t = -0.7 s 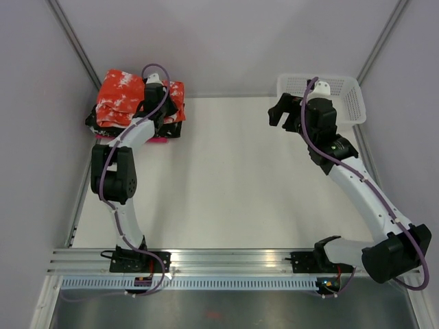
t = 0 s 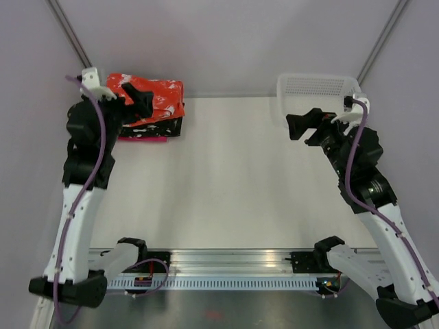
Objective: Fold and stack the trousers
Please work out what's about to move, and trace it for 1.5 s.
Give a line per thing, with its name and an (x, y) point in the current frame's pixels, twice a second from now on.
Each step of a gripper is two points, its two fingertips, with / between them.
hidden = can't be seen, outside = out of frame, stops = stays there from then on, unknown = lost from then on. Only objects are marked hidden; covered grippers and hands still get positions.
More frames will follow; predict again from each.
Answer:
robot's left gripper: (126, 96)/(151, 91) (123, 166)/(148, 164) (134, 180)/(157, 176) (137, 182)/(159, 179)
robot's right gripper: (289, 115)/(313, 116) (303, 155)/(326, 155) (301, 170)/(322, 172) (291, 176)/(310, 179)

